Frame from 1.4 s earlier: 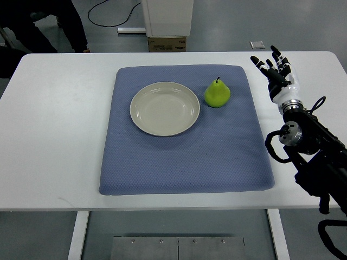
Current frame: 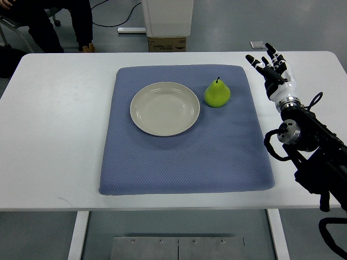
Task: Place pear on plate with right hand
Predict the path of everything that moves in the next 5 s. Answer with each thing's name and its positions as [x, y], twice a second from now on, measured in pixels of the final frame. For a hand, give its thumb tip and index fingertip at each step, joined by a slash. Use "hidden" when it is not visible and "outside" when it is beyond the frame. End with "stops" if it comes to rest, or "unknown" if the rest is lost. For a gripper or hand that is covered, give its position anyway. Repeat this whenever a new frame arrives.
green pear: [217, 94] [217, 94] [217, 94] [217, 94] [217, 94] [217, 94] [217, 94] [217, 94] [215, 96] [214, 97] [198, 61]
right robot hand: [247, 56]/[267, 44] [243, 54]/[263, 41] [239, 52]/[259, 38] [224, 63]/[242, 41] [209, 75]/[224, 45] [204, 88]/[217, 56] [204, 98]/[216, 65] [206, 102]/[217, 71] [206, 105]/[215, 77] [207, 103]/[214, 79] [191, 67]/[200, 41]

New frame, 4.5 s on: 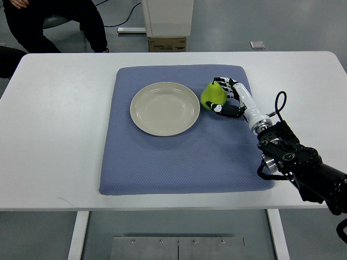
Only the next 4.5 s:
green pear: [214, 97] [198, 60] [158, 65] [167, 92] [172, 103] [173, 109] [176, 113] stops
right robot hand: [207, 103]/[214, 79] [191, 67]/[200, 40] [153, 73]/[157, 43] [162, 100]/[164, 72] [166, 110]/[169, 83] [168, 116]/[170, 89] [169, 123]/[170, 89] [187, 112]/[194, 78] [210, 96]/[222, 66] [233, 79]/[250, 54]

